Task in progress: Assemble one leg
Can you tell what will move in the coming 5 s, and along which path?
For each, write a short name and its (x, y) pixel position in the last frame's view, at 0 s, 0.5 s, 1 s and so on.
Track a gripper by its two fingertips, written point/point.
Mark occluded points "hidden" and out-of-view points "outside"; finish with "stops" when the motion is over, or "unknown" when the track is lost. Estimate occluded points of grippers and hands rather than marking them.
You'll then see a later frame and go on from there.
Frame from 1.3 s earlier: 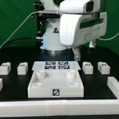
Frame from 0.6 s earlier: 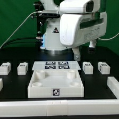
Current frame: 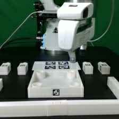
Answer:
white square tabletop: (56, 83) (56, 83) (56, 83) (56, 83) (56, 83) (56, 83) (56, 84) (57, 84) (62, 85) (72, 88) (84, 90)
gripper: (75, 61)/(83, 55) (66, 67)/(68, 60) (65, 68)/(67, 60) (63, 71)/(61, 64) (60, 76)/(59, 68) (59, 78)/(58, 70) (59, 75)/(59, 73) (59, 74)/(59, 73) (61, 75)/(61, 74) (73, 78)/(73, 77) (83, 80)/(82, 79)

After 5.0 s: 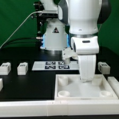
white square tabletop: (84, 90) (85, 91) (87, 91) (88, 91) stops
gripper: (83, 80)/(82, 79) (84, 80)/(83, 79) (82, 81)/(82, 80) (86, 81)/(85, 80) (86, 82)/(85, 79) (89, 80)/(87, 72) (83, 70)/(86, 64) (83, 67)/(92, 62) (85, 67)/(94, 61) (83, 67)/(95, 62) (97, 66)/(111, 62)

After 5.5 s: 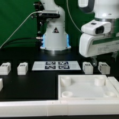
white table leg with tags: (104, 68) (104, 68) (104, 68) (104, 68) (104, 68) (104, 68) (104, 68) (104, 68) (103, 68) (102, 65) (101, 59)
gripper: (98, 66)/(112, 62) (97, 62)/(113, 62) (96, 62)/(112, 61) (97, 63)/(113, 62) (96, 63)/(111, 63) (99, 66)/(114, 65) (97, 67)/(112, 66) (96, 68)/(111, 67) (100, 69)/(107, 69) (100, 69)/(107, 68) (98, 60)/(105, 59)

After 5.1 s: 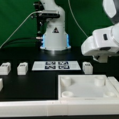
white table leg with tags: (101, 58) (103, 60) (101, 57) (99, 55) (99, 55) (100, 57) (101, 62) (102, 64) (103, 68) (108, 72) (112, 75)
gripper: (98, 58)/(105, 58) (101, 62)/(108, 61) (95, 56)/(102, 56) (98, 57)/(106, 56) (96, 53)/(104, 52) (97, 55)/(105, 54) (96, 58)/(106, 57) (96, 62)/(106, 61) (94, 65)/(104, 64) (101, 69)/(112, 68) (107, 72)/(116, 71)

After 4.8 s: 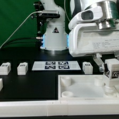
white table leg with tags: (112, 75) (112, 76) (112, 78) (112, 80) (113, 81) (112, 81) (112, 81) (112, 81) (112, 81) (112, 83) (112, 83)
gripper: (106, 71)/(116, 69) (106, 72)/(116, 71) (106, 73)/(116, 72) (106, 76)/(116, 75) (107, 77)/(117, 76) (107, 77)/(117, 76) (101, 77)/outside (98, 69)/(118, 67) (96, 67)/(117, 65) (101, 66)/outside (98, 68)/outside

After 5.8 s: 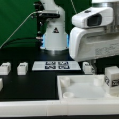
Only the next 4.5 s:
gripper: (98, 74)/outside (95, 76)/(118, 72) (97, 76)/outside (98, 79)/outside (102, 79)/(118, 76) (105, 78)/(116, 77) (106, 77)/(118, 79) (110, 76)/(118, 80) (111, 74)/outside (107, 74)/outside

